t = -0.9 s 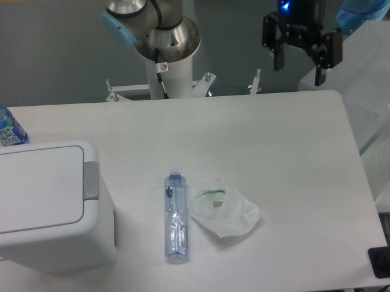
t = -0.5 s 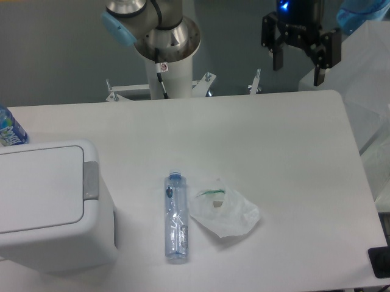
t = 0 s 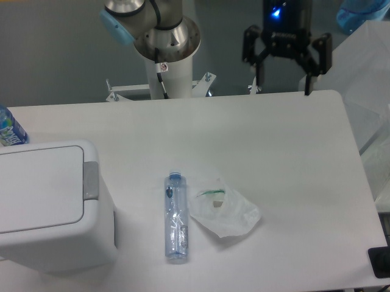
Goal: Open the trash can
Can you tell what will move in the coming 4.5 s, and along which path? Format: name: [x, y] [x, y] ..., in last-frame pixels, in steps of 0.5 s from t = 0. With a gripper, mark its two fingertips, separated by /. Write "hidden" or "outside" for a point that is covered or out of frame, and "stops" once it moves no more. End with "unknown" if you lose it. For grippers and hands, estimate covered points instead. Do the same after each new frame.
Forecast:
gripper: [309, 90]/[264, 82] [285, 120]/[236, 117] [242, 152]/[192, 149] [193, 169]/[143, 167] [160, 184]/[111, 182] [151, 185]/[103, 183] [148, 186]/[99, 184] [143, 188]/[96, 186] [144, 188]/[96, 186] [174, 186]/[122, 185]

